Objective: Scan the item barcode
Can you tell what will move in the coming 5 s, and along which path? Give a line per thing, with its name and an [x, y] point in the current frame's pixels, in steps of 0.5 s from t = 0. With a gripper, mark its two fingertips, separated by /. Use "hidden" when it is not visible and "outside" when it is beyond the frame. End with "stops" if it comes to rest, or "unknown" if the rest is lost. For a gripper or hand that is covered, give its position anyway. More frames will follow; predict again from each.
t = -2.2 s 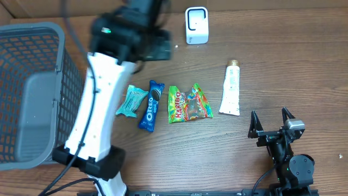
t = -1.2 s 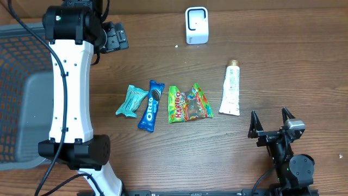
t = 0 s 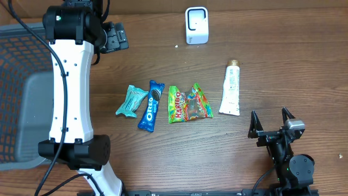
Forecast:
white tube with gold cap: [231, 89] [231, 89] [231, 89] [231, 89] [231, 89] [231, 89] [231, 89] [229, 87] [233, 77] [236, 64] [221, 48]
robot's right gripper: [253, 112]/[282, 108] [255, 109]/[285, 105] [252, 103]/[284, 93] [244, 68]/[275, 60] [238, 76]/[251, 76] [235, 77]/[247, 77] [234, 82]/[245, 83] [229, 85]/[233, 85] [231, 86]/[233, 86] [237, 58]/[238, 58] [218, 47]/[219, 47]

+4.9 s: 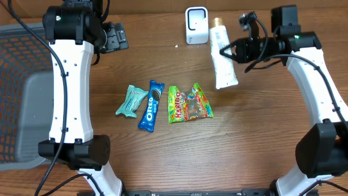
white tube with gold cap: [222, 54] [215, 21] [211, 10] [211, 11] [210, 12] [213, 11] [215, 11] [214, 15] [211, 23] [211, 40] [253, 51]
robot's right gripper: [221, 52]/[222, 52] [216, 9]/[217, 9] [215, 6]/[216, 5] [208, 7]/[208, 7] [205, 15]/[205, 14] [214, 11]/[214, 10] [214, 12]/[215, 11] [212, 18]/[212, 18] [212, 23]/[212, 23] [200, 43]/[201, 42] [269, 48]/[270, 48]

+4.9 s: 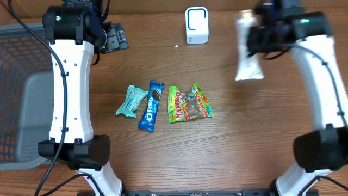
white tube with gold cap: [248, 47] [275, 68] [294, 84] [306, 90] [316, 94] stops
green Haribo candy bag: [189, 105] [189, 105] [189, 105] [189, 105] [189, 105] [189, 105] [189, 105] [191, 104] [197, 102] stops
robot's right gripper: [249, 45]/[250, 45] [292, 82]/[292, 82] [299, 79]/[299, 79] [313, 85]/[316, 89] [306, 46]/[316, 60] [219, 69]/[233, 72] [185, 95]/[190, 94] [183, 104]/[196, 105] [185, 84]/[207, 85] [171, 100]/[193, 96] [182, 105]/[197, 102]

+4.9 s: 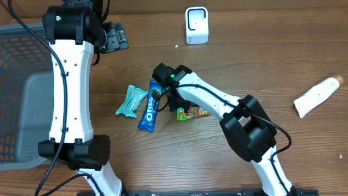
green Haribo candy bag: [198, 101] [197, 100] [196, 97] [195, 95] [195, 93] [195, 93] [196, 93] [196, 92] [195, 94] [174, 88] [179, 91]
robot's right gripper: [180, 106]/[198, 103] [189, 102]/[189, 102] [171, 89]/[171, 89] [180, 83]/[180, 83] [213, 83]/[219, 88] [202, 93]/[213, 90] [188, 109]/[201, 95] [189, 108]/[198, 96] [198, 103]/[198, 103] [168, 98]/[168, 98] [176, 100]/[176, 100]

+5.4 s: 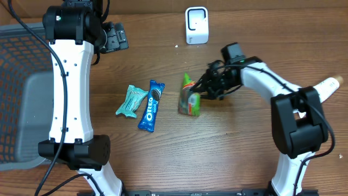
green Haribo candy bag: [190, 96] [201, 100] [204, 101] [205, 99] [207, 96] [208, 95] [209, 90] [211, 81] [211, 81] [210, 91] [211, 101]
robot's right gripper: [191, 92]/[195, 95] [220, 92]/[228, 97] [212, 97]/[214, 97] [201, 101]/[209, 101] [192, 97]/[211, 94] [186, 95]/[195, 94] [207, 114]/[216, 111] [234, 83]/[245, 79] [209, 61]/[213, 62] [203, 91]/[211, 91] [200, 98]/[214, 93]

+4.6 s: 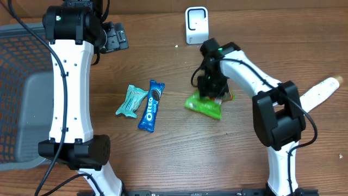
green Haribo candy bag: [210, 98] [211, 102] [211, 102] [210, 100] [209, 99] [208, 100] [207, 98] [209, 92] [207, 80] [208, 73] [199, 63]
robot's right gripper: [202, 99]/[211, 99] [203, 87]/[217, 83] [225, 86]/[245, 96] [215, 89]/[229, 98] [212, 80]/[225, 84] [200, 95]/[216, 93] [204, 96]/[210, 94] [210, 97]/[211, 97] [205, 72]/[205, 72] [209, 68]/[209, 68] [202, 54]/[203, 54]

